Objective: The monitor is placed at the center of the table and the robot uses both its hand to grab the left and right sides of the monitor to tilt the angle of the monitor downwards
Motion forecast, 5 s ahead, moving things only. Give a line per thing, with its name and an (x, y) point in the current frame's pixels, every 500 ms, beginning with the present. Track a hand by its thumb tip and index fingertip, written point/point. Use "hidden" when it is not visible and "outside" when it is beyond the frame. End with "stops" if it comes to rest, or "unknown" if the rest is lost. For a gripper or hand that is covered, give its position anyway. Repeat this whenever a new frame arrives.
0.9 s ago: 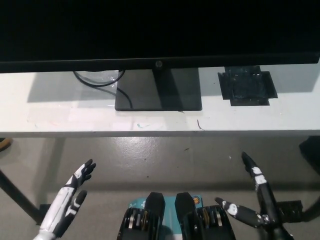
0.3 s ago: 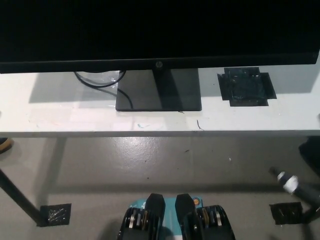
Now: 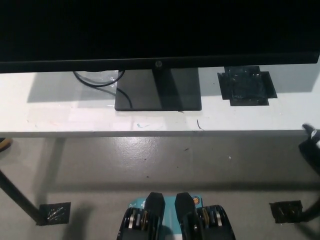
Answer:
left robot hand: outside outside outside outside outside (2, 33)/(0, 15) (5, 38)/(1, 18) (10, 47)/(2, 24) (10, 49)/(2, 27) (17, 56)/(6, 32) (17, 56)/(7, 32)
right robot hand: (304, 125)/(319, 88) (316, 89)/(319, 55) outside (313, 37)/(319, 18) (301, 43)/(319, 21) (299, 42)/(319, 20) (300, 41)/(319, 19) (299, 46)/(319, 21) (292, 46)/(313, 22) (290, 46)/(310, 22) (293, 44)/(310, 19)

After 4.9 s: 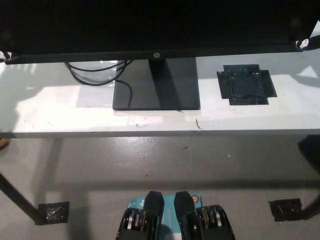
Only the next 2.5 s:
left robot hand: (18, 56)/(7, 32) (16, 56)/(6, 32) (22, 62)/(8, 39) (39, 121)/(24, 90) (56, 187)/(48, 147) (91, 208)/(96, 163)
right robot hand: (293, 44)/(310, 20) (295, 40)/(311, 16) (294, 50)/(311, 25) (294, 84)/(310, 47) (290, 136)/(300, 91) (229, 188)/(236, 137)

